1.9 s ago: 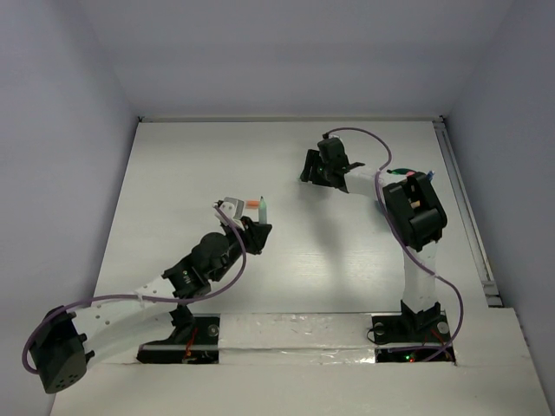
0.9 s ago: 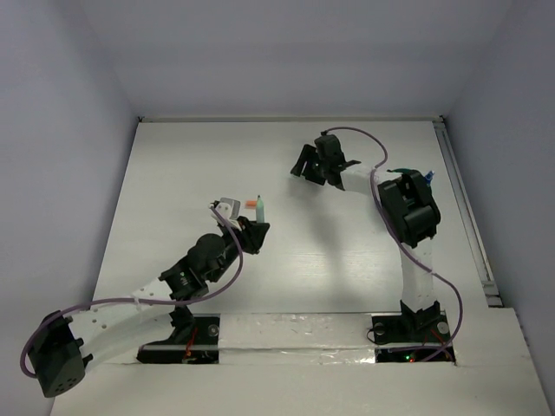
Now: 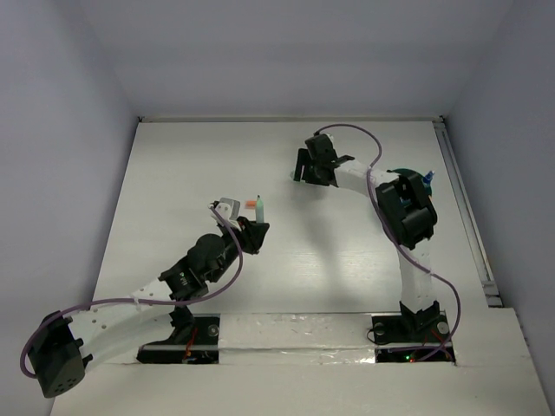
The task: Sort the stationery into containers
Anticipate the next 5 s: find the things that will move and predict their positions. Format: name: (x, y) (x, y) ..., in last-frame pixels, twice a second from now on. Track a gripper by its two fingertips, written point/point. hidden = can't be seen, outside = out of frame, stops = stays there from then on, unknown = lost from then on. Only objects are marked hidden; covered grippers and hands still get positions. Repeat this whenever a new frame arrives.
pale green highlighter: (259, 211) (259, 211) (259, 212) (260, 212) (282, 224) (311, 225) (318, 222) (323, 221) (323, 221) (324, 218) (324, 216)
pale green cap: (294, 175) (297, 176) (300, 178) (304, 180) (320, 191) (328, 196) (327, 197) (326, 199) stops
robot's left gripper: (263, 221)/(266, 222) (262, 222)/(265, 223) (262, 222)/(265, 223) (264, 223)/(267, 224) (285, 236)/(287, 237) (313, 238)/(316, 239) (321, 234)/(323, 235) (324, 234)/(327, 235) (325, 234)/(328, 235) (326, 229)/(329, 231) (324, 229)/(327, 230)
robot's right gripper: (296, 177)/(313, 180) (290, 174)/(306, 175) (296, 174)/(304, 173) (299, 176)/(304, 176) (316, 181)/(321, 182) (326, 184)/(330, 185) (326, 182)/(330, 183) (324, 186)/(329, 188) (326, 187)/(330, 189) stops

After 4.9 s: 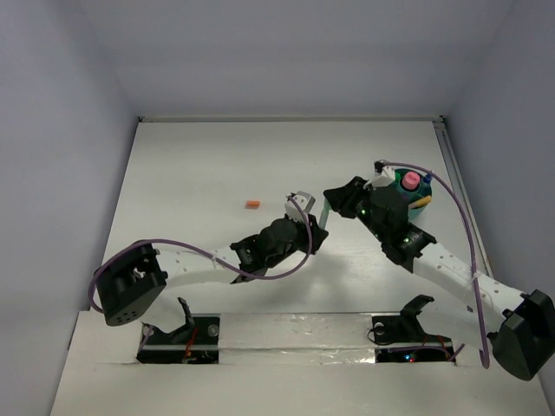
pale green highlighter: (324, 217) (323, 214) (323, 213) hidden hidden hidden hidden hidden hidden hidden (305, 223)
robot's left gripper: (324, 229)/(327, 230) (324, 226)/(327, 227) (321, 225)/(324, 227) (321, 225)/(324, 226) (316, 225)/(319, 226) (306, 224)/(310, 227) (298, 223)/(302, 226) (302, 222)/(305, 225) (291, 226)/(295, 228) (271, 243)/(274, 245) (297, 234)/(300, 236)
robot's right gripper: (326, 191)/(330, 192) (323, 192)/(327, 193) (323, 194)/(327, 195) (321, 196)/(325, 196) (319, 198)/(323, 199) (309, 199)/(312, 200) (305, 199)/(307, 201) (307, 201)/(310, 202) (296, 206)/(299, 208) (280, 226)/(283, 227) (301, 214)/(304, 216)

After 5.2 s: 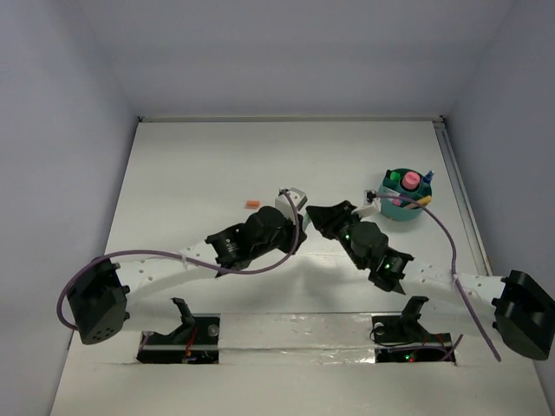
pale green highlighter: (305, 223) (297, 216) (297, 222) hidden hidden (304, 240) (343, 212) hidden hidden hidden hidden
robot's left gripper: (302, 231)/(306, 232) (296, 225)/(299, 226) (294, 225)/(297, 227) (278, 233)/(281, 235) (287, 229)/(290, 231) (302, 205)/(316, 213) (283, 212)/(299, 222) (271, 224)/(296, 238) (262, 221)/(286, 235) stops
robot's right gripper: (305, 210)/(308, 212) (294, 204)/(298, 205) (291, 211)/(296, 210) (281, 217)/(284, 218) (287, 212)/(290, 213) (306, 215)/(310, 217) (354, 187)/(358, 189) (457, 175)/(462, 180) (448, 171)/(453, 175) (440, 175)/(444, 180) (430, 180)/(437, 187)

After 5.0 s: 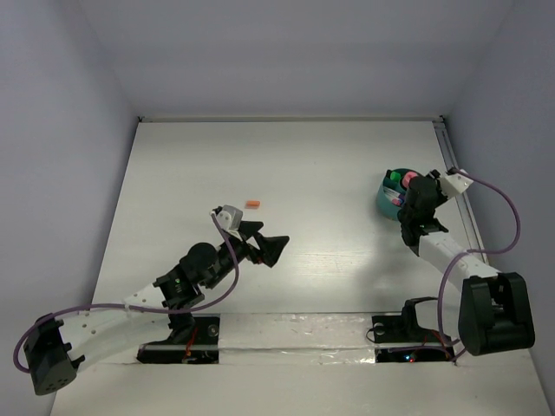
orange-tipped grey highlighter: hidden hidden (222, 264) (221, 264) (216, 264) hidden hidden (277, 200) (277, 210) (275, 212) (272, 213)
robot's left gripper: (263, 222)/(287, 235) (261, 222)/(287, 233) (215, 197)/(238, 199) (202, 210)/(227, 208) (199, 210)/(224, 208) (195, 212)/(222, 209) (196, 213)/(223, 211) (234, 239)/(254, 240) (260, 233)/(275, 234) (269, 224)/(279, 225) (274, 222)/(281, 222)
robot's right gripper: (430, 180)/(437, 187) (419, 174)/(422, 175) (256, 242)/(270, 238) (213, 265)/(230, 258) (210, 260)/(224, 253) (218, 264)/(232, 253) (228, 255)/(231, 252) (275, 199)/(280, 199) (273, 207)/(278, 207) (271, 205)/(276, 205) (267, 210)/(271, 210)

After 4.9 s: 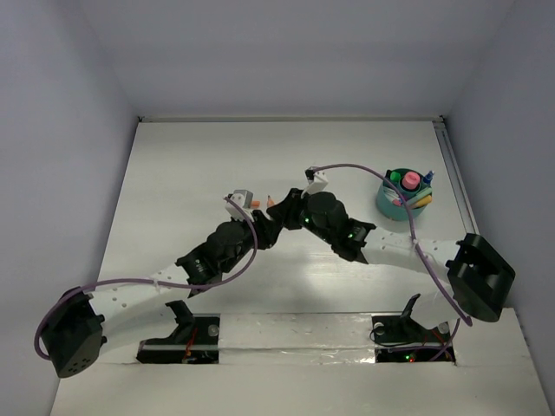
orange-tipped grey highlighter: (272, 213) (269, 210) (238, 212) (228, 208) (227, 209) (227, 209) (227, 209) (227, 210) (228, 210) (233, 209) (254, 209)
orange cap: (252, 205) (252, 205) (252, 205) (252, 205) (251, 202) (250, 201) (251, 200) (250, 198) (247, 197) (254, 202) (275, 204)
robot's left gripper: (274, 222)/(281, 222) (270, 220)/(273, 220) (242, 224)/(245, 224) (234, 220)/(237, 220) (233, 221)/(236, 221) (233, 221)/(236, 221) (233, 221)/(235, 221) (233, 221)/(236, 222) (234, 222)/(236, 222) (235, 222)/(238, 222) (271, 225)/(273, 226)
robot's right gripper: (267, 210)/(271, 210) (266, 210)/(278, 209) (274, 216)/(275, 215) (255, 220)/(258, 219) (250, 203)/(258, 203) (245, 197)/(258, 197) (241, 206)/(257, 207) (237, 199)/(252, 200) (236, 195)/(249, 195) (244, 196)/(245, 196) (289, 186)/(291, 186)

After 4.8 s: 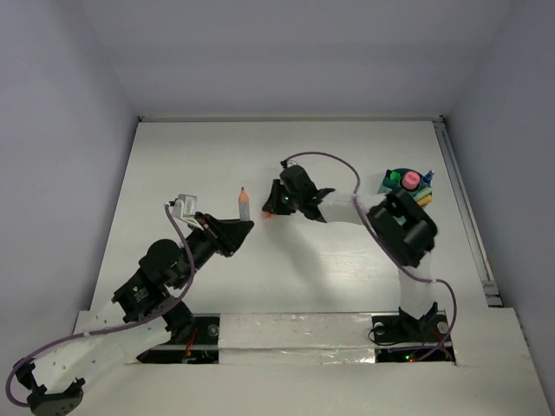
orange-tipped grey highlighter: (244, 207) (274, 213) (294, 215) (297, 215) (297, 215) (295, 215) (294, 216) (294, 216) (293, 213) (295, 210) (298, 208)
orange cap: (268, 211) (290, 189) (304, 175) (302, 176) (297, 181) (294, 184) (294, 183) (295, 182) (295, 184) (295, 187) (299, 187)
robot's left gripper: (250, 220)/(252, 221) (289, 226)/(290, 227) (298, 226)/(299, 227) (300, 226)/(301, 227) (300, 225)/(301, 226) (299, 225)/(300, 226) (298, 226)/(299, 227) (297, 227)/(298, 228) (297, 222)/(298, 223) (299, 218)/(301, 219) (302, 217)/(304, 218)
robot's right gripper: (266, 206)/(268, 207) (306, 165)/(307, 165) (302, 170)/(303, 170) (305, 168)/(304, 168) (295, 177)/(295, 177) (294, 178)/(293, 178) (294, 178)/(294, 177) (296, 176)/(296, 176) (296, 178)/(296, 178) (293, 183)/(293, 182) (297, 185)/(296, 184)

